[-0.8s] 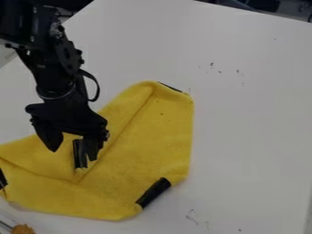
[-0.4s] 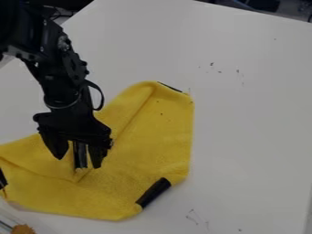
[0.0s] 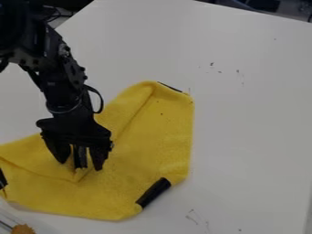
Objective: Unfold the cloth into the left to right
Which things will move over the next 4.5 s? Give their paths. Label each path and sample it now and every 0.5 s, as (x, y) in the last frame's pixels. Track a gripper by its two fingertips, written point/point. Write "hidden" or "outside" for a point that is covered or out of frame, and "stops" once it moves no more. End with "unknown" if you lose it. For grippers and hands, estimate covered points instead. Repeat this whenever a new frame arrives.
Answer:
yellow cloth with taped corners: (108, 159) (108, 159) (107, 157) (105, 150) (103, 143) (100, 139) (97, 138) (97, 126) (97, 124) (95, 122)
black robot gripper: (62, 163)/(98, 170) (71, 161)/(91, 166) (77, 148)/(86, 151) (79, 117)/(86, 121) (80, 87)/(86, 90) (65, 74)/(70, 76) (54, 85)/(61, 86) (63, 70)/(71, 71) (60, 57)/(75, 66) (58, 52)/(77, 63)

